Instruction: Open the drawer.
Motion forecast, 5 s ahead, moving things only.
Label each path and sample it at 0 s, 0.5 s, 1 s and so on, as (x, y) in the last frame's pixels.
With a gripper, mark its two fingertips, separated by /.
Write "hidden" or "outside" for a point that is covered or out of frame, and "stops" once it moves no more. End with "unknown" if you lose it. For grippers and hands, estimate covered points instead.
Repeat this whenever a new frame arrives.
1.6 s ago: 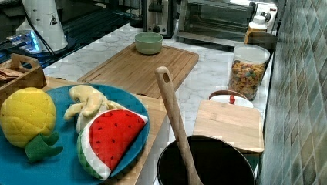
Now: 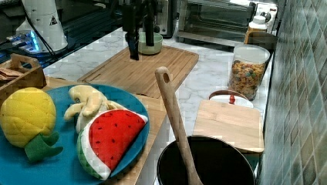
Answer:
wooden drawer: hidden hidden hidden hidden hidden hidden hidden (99, 89) (105, 82) (108, 79) (110, 76)
black robot gripper: (135, 59)/(150, 45) (111, 72)/(131, 56) (98, 85)/(121, 68) (101, 98)/(124, 81) (104, 110)/(128, 94) (108, 102)/(132, 87) (113, 94)/(136, 79) (120, 84)/(141, 70) (125, 75)/(144, 63) (126, 71)/(145, 59) (128, 66)/(146, 55)

